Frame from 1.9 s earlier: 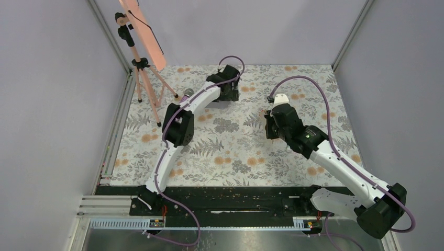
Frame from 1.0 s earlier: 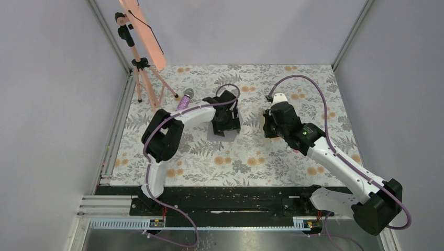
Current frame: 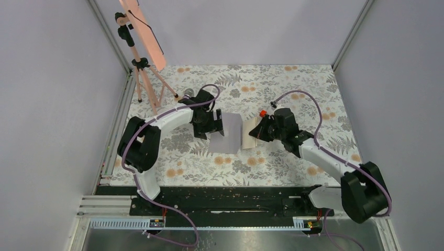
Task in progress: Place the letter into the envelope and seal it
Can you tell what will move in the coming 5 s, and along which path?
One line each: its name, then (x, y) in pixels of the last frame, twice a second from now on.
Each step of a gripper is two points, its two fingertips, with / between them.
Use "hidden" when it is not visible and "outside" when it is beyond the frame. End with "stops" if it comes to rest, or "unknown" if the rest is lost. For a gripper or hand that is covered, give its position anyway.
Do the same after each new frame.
cream folded letter: (250, 133) (242, 133) (240, 137) (239, 136) (238, 135) (235, 133) (231, 134) stops
robot's left gripper: (206, 138)/(223, 134) (205, 139)/(221, 134) (208, 135)/(223, 131) (209, 135)/(224, 130) (210, 135)/(225, 130) (211, 135)/(225, 130) (214, 135)/(228, 130) (218, 136)/(232, 131) (218, 137)/(232, 131) (218, 138)/(232, 132) (222, 134)/(235, 129)
robot's right gripper: (250, 133)/(250, 133) (241, 132)/(241, 132) (243, 136)/(246, 138) (244, 136)/(244, 136) (242, 134)/(242, 134) (238, 132)/(238, 132) (232, 135)/(232, 135) (231, 135)/(233, 136) (235, 134)/(241, 137) (245, 124)/(255, 129) (263, 130)/(275, 135)

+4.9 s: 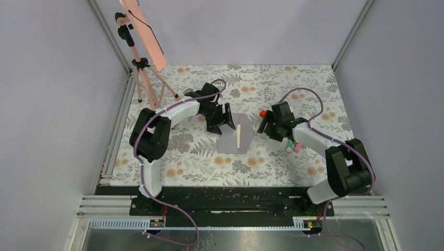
green and white glue stick: (289, 144) (289, 144) (287, 143) (283, 141) (277, 143) (263, 152) (260, 151) (259, 152) (249, 142) (243, 137) (242, 136)
robot's left gripper: (222, 134)/(235, 129) (224, 136)/(237, 132) (224, 137)/(237, 133) (225, 136)/(238, 132) (226, 137)/(239, 132) (226, 137)/(239, 133) (226, 137)/(239, 133) (226, 137)/(239, 133) (234, 127)/(246, 124) (241, 124)/(250, 121) (244, 127)/(249, 125)
robot's right gripper: (259, 131)/(270, 136) (284, 134)/(296, 140) (283, 141)/(291, 144) (280, 141)/(284, 142) (275, 143)/(278, 144) (259, 154)/(262, 155) (256, 153)/(263, 153) (258, 153)/(259, 153) (247, 142)/(249, 142) (242, 140)/(243, 140) (240, 138)/(241, 138)

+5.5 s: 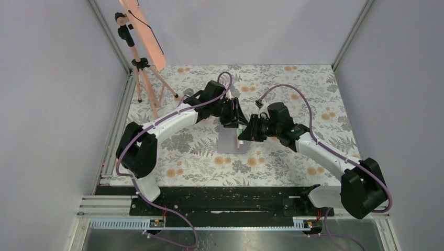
green and white glue stick: (241, 135) (240, 135) (240, 135) (239, 141) (243, 140) (245, 140) (245, 140) (246, 141) (247, 142) stops
robot's left gripper: (243, 127)/(249, 124) (243, 128)/(245, 128) (242, 129)/(244, 128) (237, 113)/(240, 112) (226, 111)/(229, 110) (201, 116)/(204, 116) (190, 119)/(194, 119) (186, 120)/(197, 121) (185, 117)/(196, 118) (219, 125)/(230, 127) (233, 125)/(245, 122)
robot's right gripper: (239, 137)/(241, 137) (239, 138)/(241, 138) (239, 139)/(241, 139) (238, 143)/(240, 143) (243, 143)/(244, 143) (244, 143)/(246, 143) (244, 143)/(246, 143) (244, 144)/(246, 144) (243, 145)/(245, 145) (249, 145)/(251, 145) (251, 140)/(252, 140)

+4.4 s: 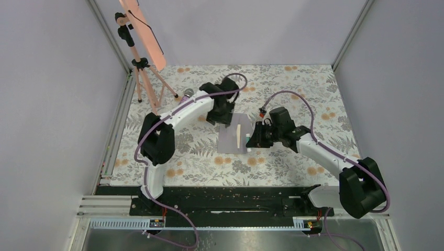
green and white glue stick: (248, 142) (249, 139) (250, 136) (250, 133) (243, 119) (242, 105) (244, 98) (243, 95) (240, 96) (240, 95) (241, 100)
robot's left gripper: (214, 124)/(225, 126) (230, 124)/(243, 122) (242, 129)/(250, 125) (244, 130)/(252, 126) (235, 120)/(240, 116) (237, 118)/(238, 117) (244, 114)/(240, 110) (244, 113)/(239, 111) (245, 109)/(241, 107) (243, 107)/(242, 106) (243, 111)/(242, 110)
robot's right gripper: (248, 145)/(249, 145) (251, 141)/(253, 141) (250, 137)/(251, 137) (249, 136)/(251, 136) (240, 124)/(241, 125) (241, 105)/(241, 105) (242, 100)/(241, 100) (242, 99)/(241, 99) (238, 100)/(237, 100) (237, 98)/(236, 99) (238, 104)/(239, 104)

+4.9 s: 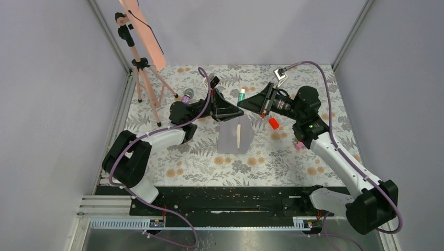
green and white glue stick: (241, 99) (245, 106) (241, 111) (238, 113) (236, 99) (237, 94) (238, 94) (240, 94) (239, 102) (236, 111) (235, 115)
robot's left gripper: (243, 111)/(242, 110) (246, 118)/(247, 117) (241, 120)/(244, 120) (229, 117)/(237, 116) (231, 116)/(232, 113) (239, 109)/(235, 106) (242, 106)/(238, 103) (242, 105)/(241, 104) (241, 109)/(242, 108) (234, 122)/(237, 122) (233, 123)/(235, 123)
robot's right gripper: (238, 103)/(238, 104) (242, 110)/(243, 110) (238, 112)/(240, 113) (235, 117)/(236, 118) (235, 99)/(235, 100) (237, 97)/(236, 98) (237, 97)/(236, 98) (237, 97)/(236, 98) (237, 102)/(238, 103) (233, 116)/(235, 116) (231, 117)/(233, 117)

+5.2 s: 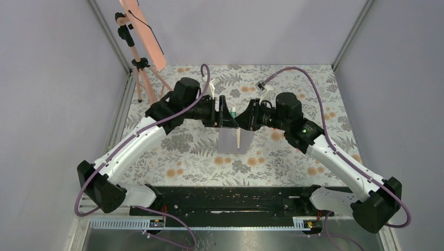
green and white glue stick: (234, 117) (235, 124) (235, 126) (233, 110) (233, 97) (233, 94) (233, 94) (235, 91) (236, 92) (236, 104) (239, 119)
robot's left gripper: (228, 125)/(238, 125) (217, 110)/(221, 110) (221, 113)/(223, 113) (223, 118)/(223, 116) (228, 113)/(224, 111) (237, 111)/(233, 108) (237, 106)/(233, 103) (237, 105)/(235, 104) (242, 100)/(242, 100) (237, 120)/(243, 119) (229, 112)/(233, 111)
robot's right gripper: (231, 121)/(233, 121) (234, 132)/(235, 130) (234, 132)/(235, 130) (231, 109)/(232, 108) (231, 98)/(230, 98) (231, 98)/(230, 98) (231, 97)/(230, 97) (231, 97)/(230, 97) (234, 92)/(235, 92) (232, 112)/(233, 111) (238, 124)/(239, 122)

